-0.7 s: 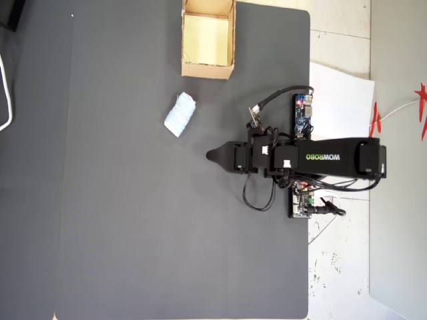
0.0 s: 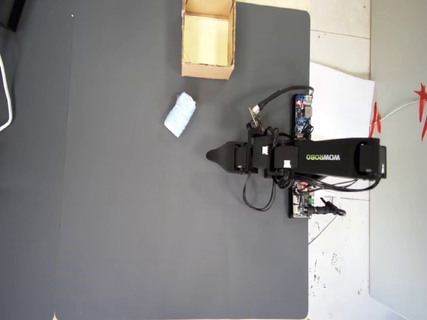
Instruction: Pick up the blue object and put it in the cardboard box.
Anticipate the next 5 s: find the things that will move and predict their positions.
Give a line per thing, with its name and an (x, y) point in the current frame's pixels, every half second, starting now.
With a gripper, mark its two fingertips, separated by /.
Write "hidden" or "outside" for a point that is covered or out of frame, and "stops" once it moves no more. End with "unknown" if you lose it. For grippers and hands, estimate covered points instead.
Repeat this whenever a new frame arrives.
light blue yarn spool: (180, 115) (180, 115) (180, 115) (180, 115) (180, 115) (180, 115) (180, 115) (178, 114) (175, 113) (178, 80) (194, 51)
gripper: (211, 154)/(221, 156) (211, 154)/(221, 156) (211, 154)/(221, 156) (211, 151)/(220, 156) (203, 135)/(210, 147) (189, 126)/(199, 140) (181, 101)/(192, 117) (173, 108)/(185, 119) (172, 110)/(178, 115) (174, 81)/(177, 87) (215, 37)/(214, 47)

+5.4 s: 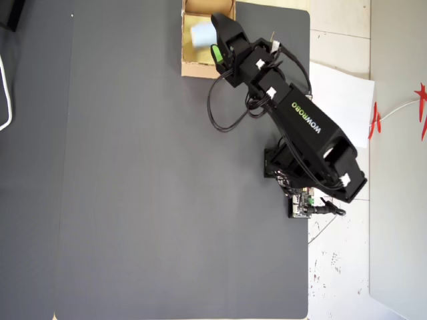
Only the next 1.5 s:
gripper: (216, 22)/(216, 44) (200, 59)/(203, 74) (198, 142)/(203, 146) (210, 157)/(219, 159)

